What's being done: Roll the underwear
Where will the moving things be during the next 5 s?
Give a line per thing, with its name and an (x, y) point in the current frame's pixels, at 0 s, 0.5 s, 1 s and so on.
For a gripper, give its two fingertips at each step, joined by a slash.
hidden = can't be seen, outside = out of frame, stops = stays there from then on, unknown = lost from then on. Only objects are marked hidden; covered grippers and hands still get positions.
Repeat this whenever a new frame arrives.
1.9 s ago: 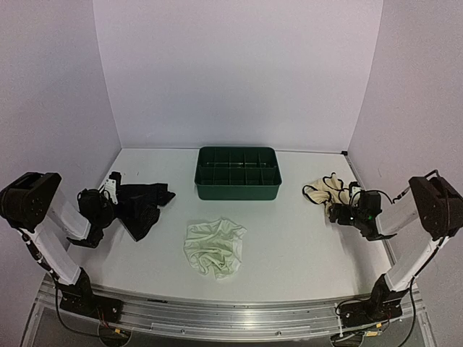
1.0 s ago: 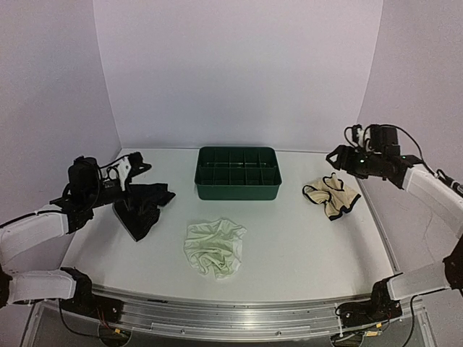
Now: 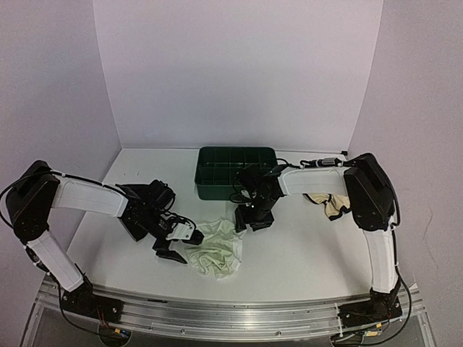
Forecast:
pale green underwear: (216, 247) (209, 232) (202, 217) (196, 203) (204, 215) (212, 227) (215, 232) (216, 233) (219, 233) (221, 232) (227, 212)
robot's left gripper: (194, 241)/(186, 262) (193, 249)/(191, 254) (192, 209)/(191, 210) (175, 181)/(174, 181) (184, 214)/(183, 215) (188, 224)/(188, 225) (194, 200)/(182, 224) (241, 251)/(228, 272) (242, 251)/(237, 269) (241, 257)/(238, 265) (235, 253)/(235, 254)
robot's right gripper: (237, 231)/(252, 229) (242, 231)/(242, 231) (246, 170)/(246, 170) (231, 163)/(231, 163) (256, 191)/(256, 191) (248, 196)/(248, 196) (246, 193)/(246, 193) (250, 206)/(250, 206) (254, 205)/(254, 205) (256, 205)/(256, 205) (259, 203)/(259, 203)

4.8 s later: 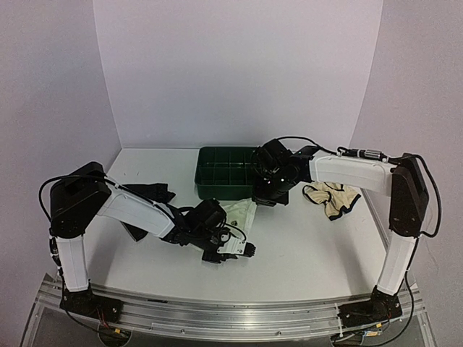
pale green underwear: (225, 227) (230, 183) (223, 149) (210, 160) (210, 209) (219, 251) (222, 255) (224, 263) (225, 270) (225, 270) (224, 266)
robot's left gripper: (236, 253)/(235, 257) (232, 180)/(232, 181) (201, 108)/(201, 108) (188, 138)/(188, 139) (184, 178)/(184, 179) (186, 269)/(186, 269) (206, 290)/(206, 290) (233, 310)/(233, 311) (241, 300)/(225, 324) (211, 243)/(208, 254) (202, 246)/(198, 256)
robot's right gripper: (257, 203)/(257, 203) (266, 184)/(266, 184) (273, 114)/(273, 114) (263, 154)/(263, 154) (257, 182)/(257, 182) (270, 241)/(270, 241) (268, 242)/(268, 242) (269, 243)/(269, 243) (262, 230)/(271, 229) (265, 231)/(266, 231) (253, 232)/(253, 232)

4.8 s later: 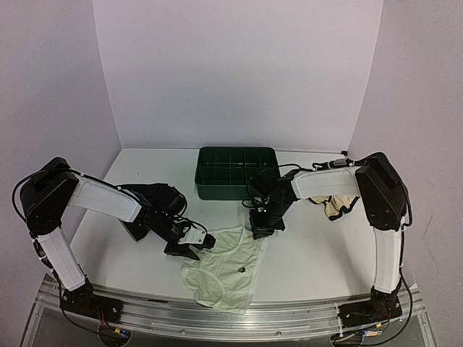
pale green underwear: (224, 270) (225, 261) (225, 252) (225, 252) (226, 252) (229, 252) (222, 260) (227, 256) (231, 252) (229, 249) (229, 248)
robot's left gripper: (202, 249)/(198, 259) (203, 230)/(200, 243) (198, 236)/(188, 252) (192, 250)/(181, 263) (193, 253)/(186, 262) (193, 257)/(192, 258) (186, 259)/(186, 259) (194, 241)/(194, 242) (195, 235)/(195, 236) (196, 231)/(197, 231) (199, 229)/(199, 230)
robot's right gripper: (255, 238)/(255, 238) (245, 217)/(247, 217) (245, 233)/(254, 222) (245, 293)/(243, 276) (246, 293)/(245, 285) (245, 287)/(245, 287) (240, 285)/(240, 285) (252, 247)/(252, 247) (260, 241)/(260, 241) (263, 246)/(263, 246) (261, 243)/(271, 239)

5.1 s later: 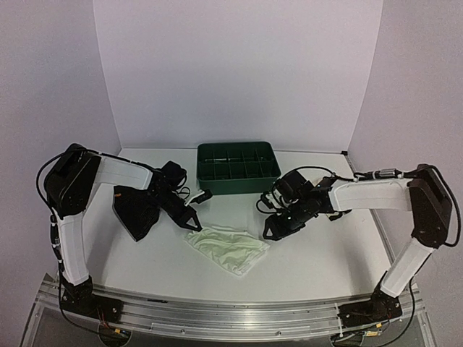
pale green underwear: (229, 248) (229, 249) (229, 249) (230, 250) (230, 250) (230, 251) (231, 252) (232, 252) (229, 251) (226, 252) (219, 252)
robot's left gripper: (199, 229)/(199, 229) (200, 228)/(200, 228) (200, 222)/(201, 222) (206, 224)/(208, 227) (202, 215)/(208, 223) (203, 207)/(208, 217) (208, 224)/(211, 234) (209, 228)/(214, 238) (211, 219)/(217, 229) (204, 220)/(210, 228) (205, 217)/(212, 226)
robot's right gripper: (264, 237)/(274, 233) (232, 263)/(235, 260) (230, 271)/(233, 269) (229, 269)/(233, 265) (249, 234)/(260, 231) (256, 252)/(266, 250) (258, 256)/(265, 256) (264, 256)/(264, 256) (258, 249)/(258, 249) (244, 253)/(244, 253) (225, 264)/(225, 264)

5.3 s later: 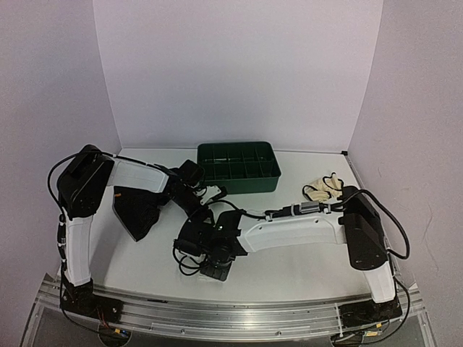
pale green underwear: (213, 252) (214, 252) (218, 254) (221, 257) (225, 257) (230, 258) (240, 260) (247, 262) (248, 253) (246, 249) (244, 249)
robot's left gripper: (206, 217)/(212, 225) (209, 200)/(217, 211) (201, 202)/(206, 215) (196, 242)/(189, 261) (208, 271)/(194, 290) (206, 262)/(195, 277) (195, 216)/(187, 231) (221, 250)/(208, 265) (223, 247)/(217, 254) (211, 236)/(199, 250) (202, 249)/(190, 265)
robot's right gripper: (216, 264)/(216, 264) (226, 265)/(226, 265) (234, 276)/(235, 275) (238, 247)/(252, 245) (215, 225)/(225, 220) (232, 226)/(241, 221) (273, 241)/(283, 237) (272, 232)/(280, 230) (260, 247)/(262, 246) (250, 238)/(259, 232) (236, 275)/(238, 254)

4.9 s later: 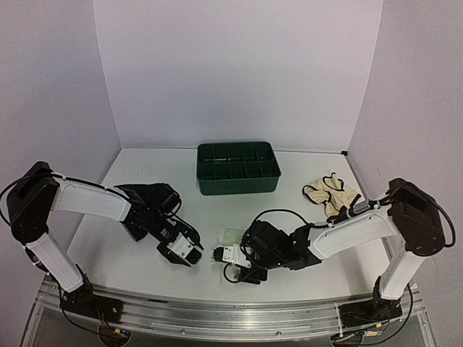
pale green underwear: (245, 249) (244, 249) (246, 252) (251, 257) (251, 258) (249, 259) (245, 259) (244, 256) stops
robot's left gripper: (202, 249)/(190, 265) (203, 247)/(192, 264) (217, 253)/(205, 272) (222, 250)/(215, 263) (218, 255)/(218, 256) (215, 260)/(215, 261) (221, 251)/(221, 251) stops
robot's right gripper: (236, 276)/(238, 253) (234, 264)/(234, 264) (233, 264)/(233, 264) (227, 262)/(227, 262) (228, 260)/(231, 258) (236, 246)/(239, 245) (237, 256)/(237, 256) (236, 258)/(236, 258) (252, 242)/(255, 242) (260, 258)/(272, 250) (265, 274)/(268, 270)

